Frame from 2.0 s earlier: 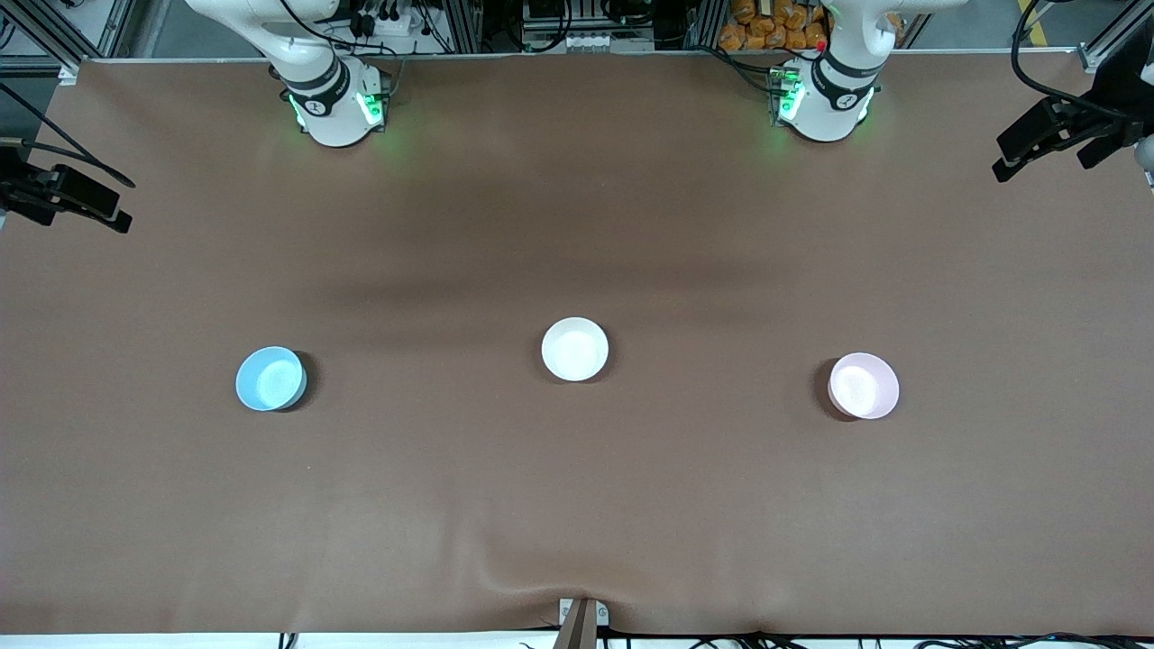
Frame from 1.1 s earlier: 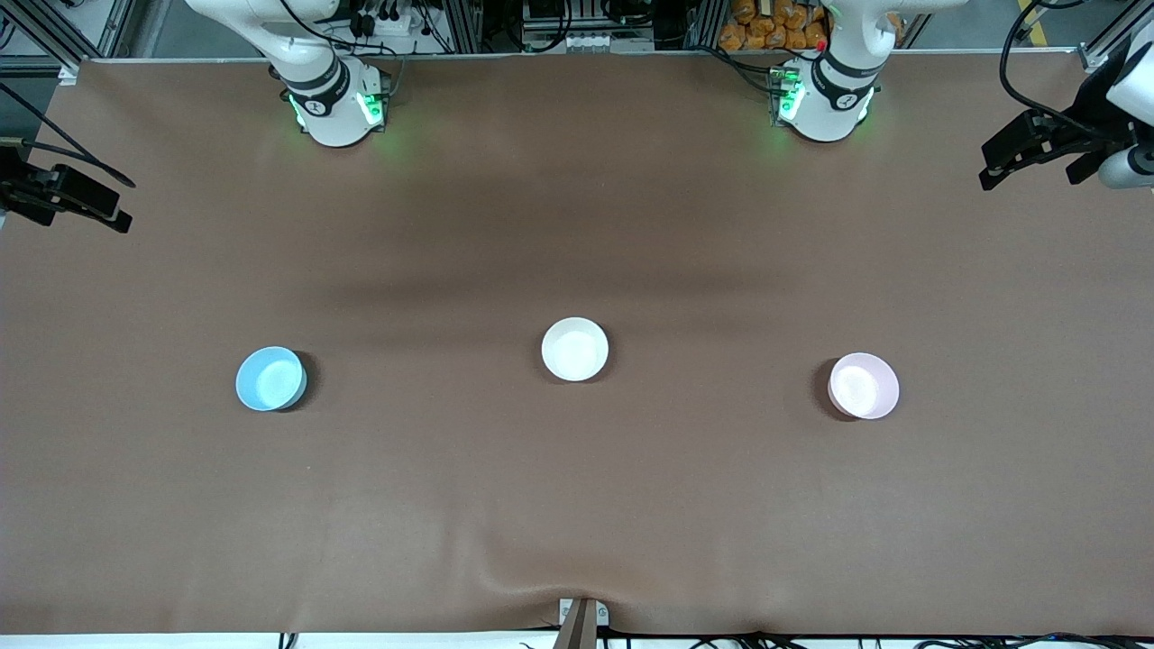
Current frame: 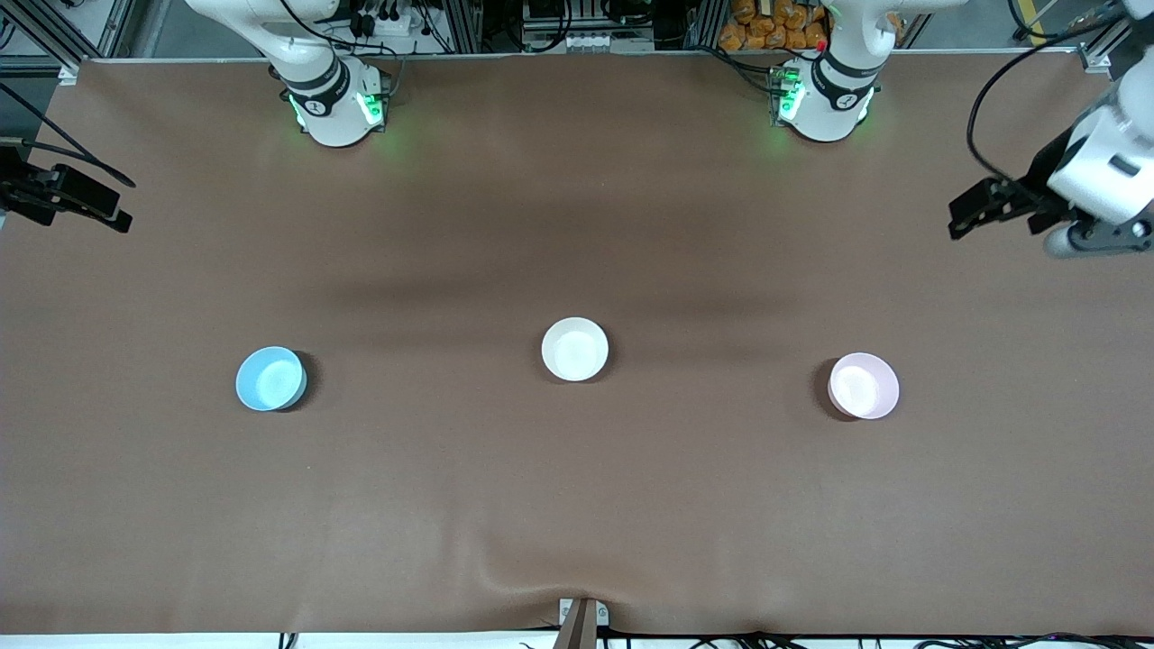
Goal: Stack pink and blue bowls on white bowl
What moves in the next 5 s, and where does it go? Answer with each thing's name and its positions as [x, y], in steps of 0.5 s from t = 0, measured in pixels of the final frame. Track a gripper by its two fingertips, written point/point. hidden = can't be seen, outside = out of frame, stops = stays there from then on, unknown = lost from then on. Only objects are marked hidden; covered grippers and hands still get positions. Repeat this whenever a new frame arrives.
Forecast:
pink bowl: [864, 386] [864, 386] [864, 386] [864, 386] [864, 386] [864, 386] [864, 386] [864, 385] [840, 376] [769, 352] [698, 329]
robot's left gripper: [953, 237]/[1025, 231] [914, 289]/[978, 284] [894, 333]/[950, 327] [886, 362]/[936, 354] [881, 377]/[922, 370] [876, 380]/[909, 374] [880, 380]/[905, 374] [890, 379]/[891, 379] [886, 381]/[888, 381] [829, 364]/[830, 364] [732, 328]/[733, 328]
robot's right gripper: [57, 219]/[127, 225] [56, 218]/[127, 225] [51, 216]/[121, 224] [47, 220]/[116, 228] [50, 222]/[117, 232] [87, 264]/[149, 275] [129, 292]/[185, 303] [142, 331]/[192, 344] [152, 335]/[201, 348] [165, 337]/[212, 349] [179, 340]/[225, 352]

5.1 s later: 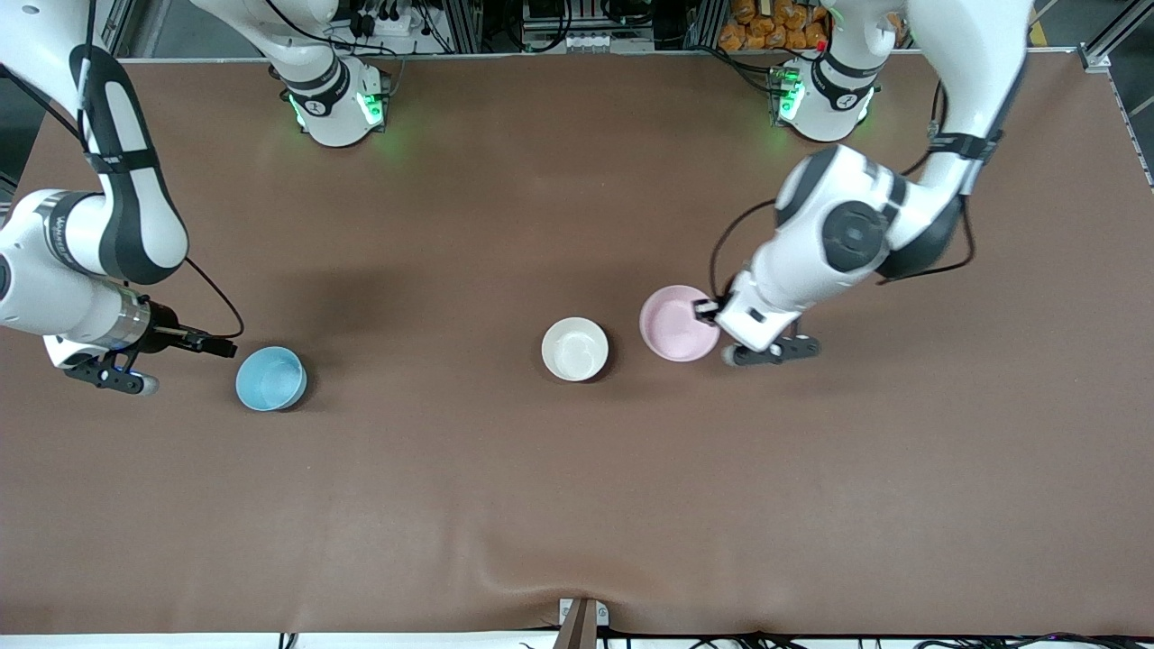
pink bowl: [678, 323] [624, 322] [580, 324] [573, 335] [574, 342] stops
blue bowl: [270, 379] [270, 379] [270, 379] [270, 379] [271, 377] [272, 366] [277, 354] [355, 341] [450, 328] [511, 334] [547, 343]
robot's left gripper: [711, 321]/[713, 320] [630, 306]/[631, 306] [609, 325]/[611, 325] [601, 334]/[602, 334] [601, 339]/[602, 339] [590, 342]/[615, 339] [634, 347]/[686, 338] [720, 319]/[780, 305] [827, 314]/[893, 297] [898, 289]/[972, 273] [963, 247]/[1038, 237]
robot's right gripper: [185, 340]/[230, 351] [214, 345]/[259, 355] [221, 350]/[264, 361] [225, 355]/[261, 364] [242, 361]/[251, 363] [243, 360]/[244, 360] [234, 351]/[235, 351] [319, 344]/[320, 344] [427, 324]/[428, 325] [485, 323]/[486, 324] [523, 332]/[524, 333]

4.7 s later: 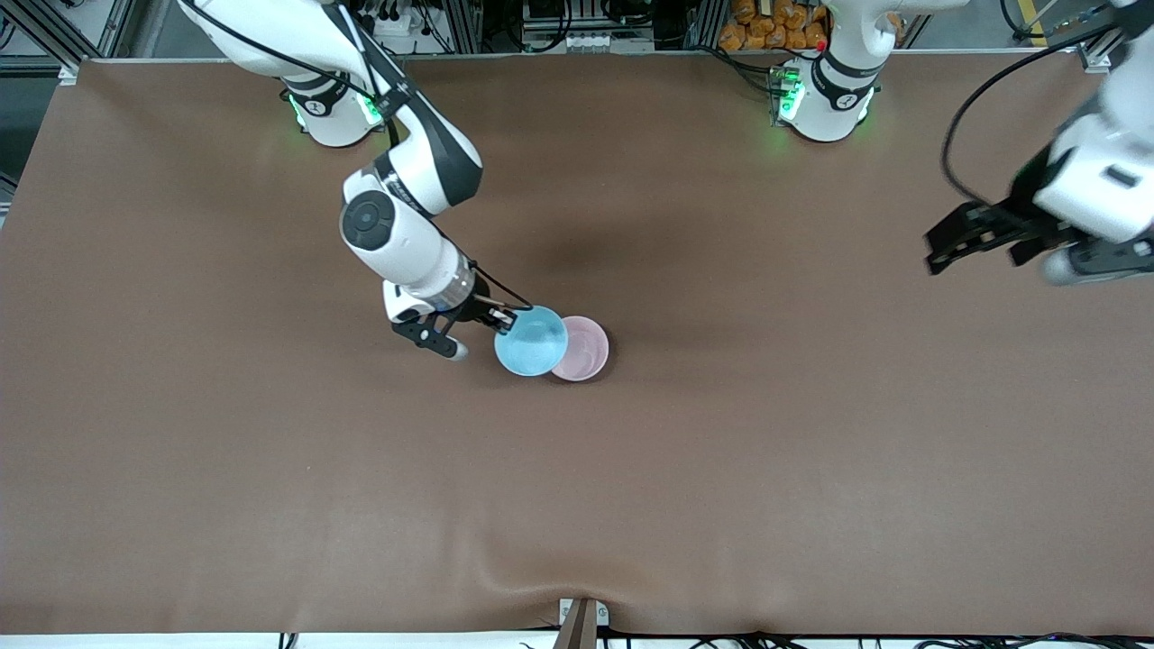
blue bowl: [530, 341] [558, 344] [564, 344] [569, 343] stops
robot's left gripper: [931, 269]/[1007, 260] [966, 237]/[1039, 226] [991, 208]/[1066, 196] [964, 206]/[1040, 197] [966, 207]/[1042, 197] [974, 208]/[1049, 198] [977, 210]/[1052, 198] [959, 207]/[1033, 197] [951, 200]/[1025, 192] [953, 196]/[1028, 188] [957, 188]/[1033, 179]
robot's right gripper: [502, 328]/[504, 328] [533, 329]/[534, 329] [537, 330]/[538, 331] [544, 326]/[545, 326] [547, 325]/[548, 326] [548, 325]/[550, 325] [549, 329]/[552, 331] [536, 325]/[567, 345] [480, 339]/[522, 362] [366, 338]/[418, 353] [287, 325]/[342, 334]

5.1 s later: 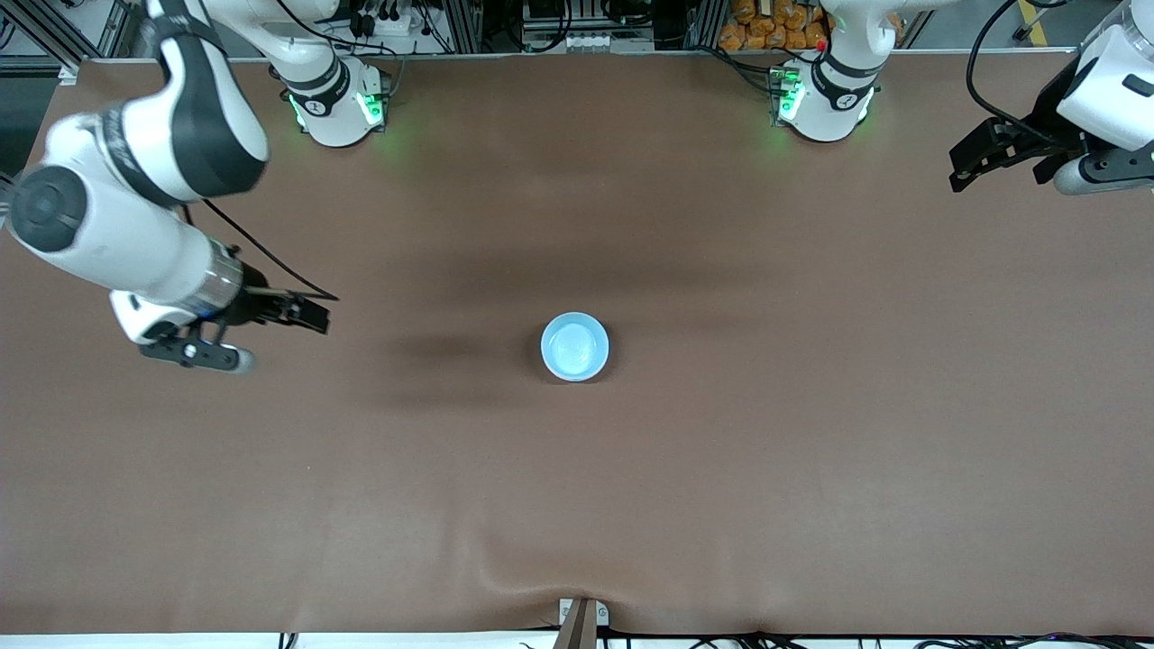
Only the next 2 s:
robot's right gripper: [269, 318]/[325, 327] [169, 277]/[230, 280] [75, 226]/[145, 226] [50, 216]/[121, 216] [50, 216]/[122, 217]

